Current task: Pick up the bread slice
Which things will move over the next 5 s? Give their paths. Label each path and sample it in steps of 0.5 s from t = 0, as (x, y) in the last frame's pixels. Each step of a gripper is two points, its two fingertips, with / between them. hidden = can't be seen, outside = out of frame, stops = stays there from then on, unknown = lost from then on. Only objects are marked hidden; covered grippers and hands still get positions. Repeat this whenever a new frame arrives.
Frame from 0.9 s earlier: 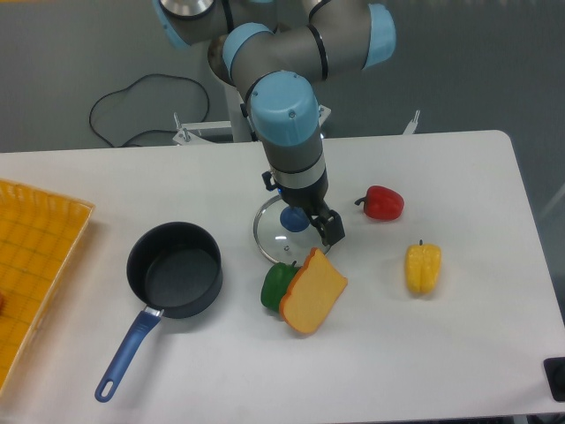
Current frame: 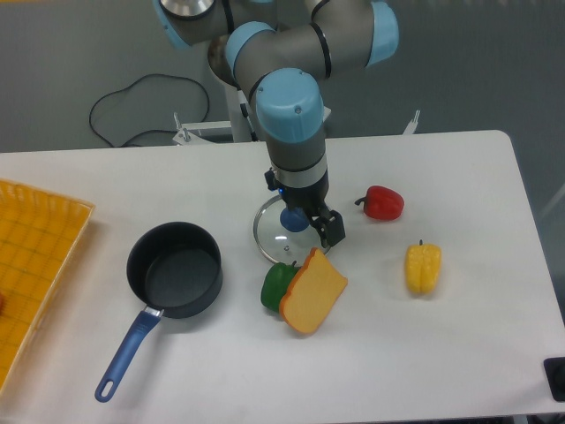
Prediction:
gripper: (327, 243)/(295, 209) (324, 245)/(285, 217) (332, 266)/(287, 245) (331, 277)/(287, 255) (335, 286)/(292, 264) (337, 286)/(295, 264) (334, 287)/(292, 266) (332, 286)/(291, 265) (325, 289)/(284, 267) (317, 287)/(290, 272) (306, 282)/(300, 278)

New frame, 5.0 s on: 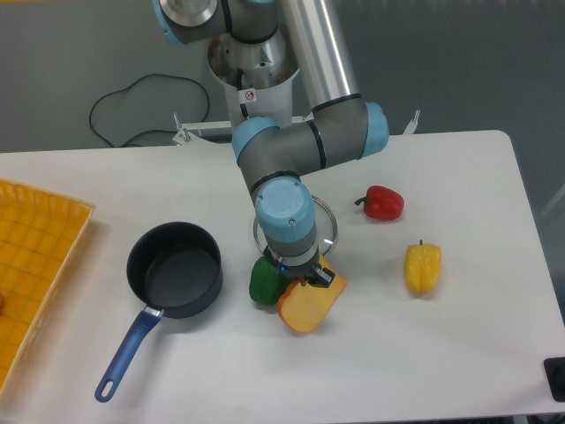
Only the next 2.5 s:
bread slice: (312, 292) (309, 292) (302, 284) (288, 268) (273, 253) (267, 246)
gripper: (306, 282)/(300, 278) (308, 281)/(303, 278) (311, 274)/(305, 271) (298, 257)/(293, 253) (282, 240)/(277, 236) (277, 233)/(272, 229)

